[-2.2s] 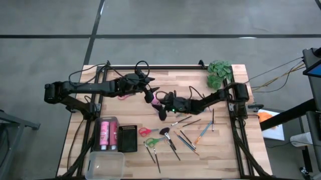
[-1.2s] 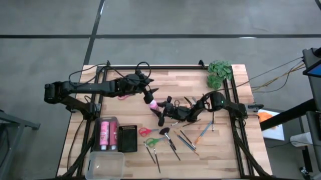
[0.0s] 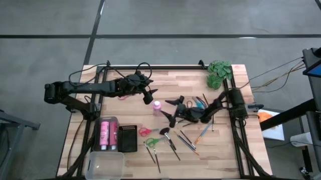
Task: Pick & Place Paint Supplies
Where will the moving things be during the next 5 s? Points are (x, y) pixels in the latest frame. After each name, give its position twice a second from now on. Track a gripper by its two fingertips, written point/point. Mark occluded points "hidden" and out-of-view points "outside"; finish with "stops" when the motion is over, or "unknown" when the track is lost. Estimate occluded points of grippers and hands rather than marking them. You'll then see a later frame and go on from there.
robot's left gripper: (153, 81)/(157, 89) (153, 81)/(157, 90) (153, 81)/(157, 90) (153, 81)/(157, 90) (153, 81)/(157, 90) (153, 81)/(157, 90) (153, 82)/(157, 89) (147, 87)/(151, 95) (143, 100)/(145, 109) (144, 100)/(146, 108) (147, 103)/(149, 111)
robot's right gripper: (161, 110)/(166, 101) (178, 109)/(182, 99) (190, 106)/(194, 97) (196, 104)/(199, 94) stops

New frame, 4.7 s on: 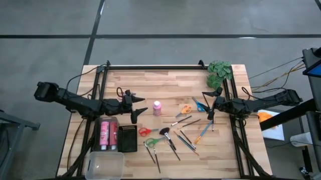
light pink paint bottle: (157, 109) (157, 109) (157, 109) (157, 109) (157, 109) (157, 109) (157, 108) (152, 109) (132, 119) (112, 129) (104, 133)
robot's left gripper: (145, 100)/(148, 109) (149, 105)/(151, 113) (151, 105)/(153, 114) (154, 103)/(157, 112) (158, 101)/(162, 112) (159, 101)/(162, 110) (160, 103)/(162, 108) (156, 99)/(159, 104) (136, 98)/(141, 100) (107, 120)/(114, 120) (99, 125)/(106, 125)

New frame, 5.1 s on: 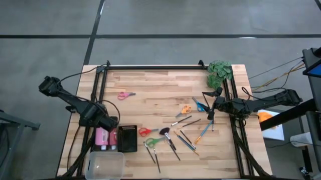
robot's left gripper: (99, 125)/(106, 125) (105, 129)/(111, 129) (105, 130)/(113, 130) (104, 130)/(114, 130) (104, 130)/(114, 129) (114, 110)/(122, 113) (131, 99)/(137, 108) (133, 100)/(139, 109) (133, 100)/(139, 108) (141, 104)/(148, 113) (145, 114)/(153, 120)

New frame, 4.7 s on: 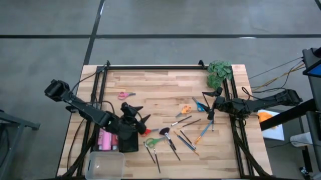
robot's left gripper: (144, 107)/(151, 115) (141, 124)/(151, 127) (140, 148)/(150, 142) (144, 153)/(153, 147) (143, 153)/(152, 148) (144, 152)/(152, 148) (147, 150)/(150, 149) (149, 149)/(149, 149) (150, 149)/(150, 149) (152, 147)/(152, 147) (145, 148)/(145, 148)

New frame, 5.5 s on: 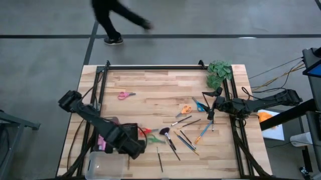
thin dark paintbrush: (129, 157) (108, 169) hidden hidden hidden hidden hidden hidden hidden hidden (106, 160)
robot's left gripper: (129, 152)/(129, 152) (111, 163)/(111, 163) (110, 164)/(111, 164) (109, 162)/(109, 162) (108, 162)/(108, 162) (108, 163)/(108, 163) (108, 161)/(109, 164) (109, 163)/(110, 168) (114, 169)/(115, 173) (137, 150)/(139, 154) (157, 145)/(159, 146)

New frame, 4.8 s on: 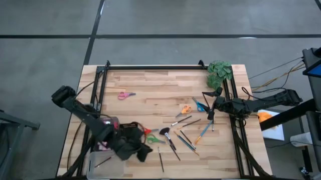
robot's left gripper: (151, 148)/(153, 150) (157, 145)/(160, 144) (162, 144)/(165, 144) (160, 148)/(164, 148) (157, 151)/(161, 150) stops

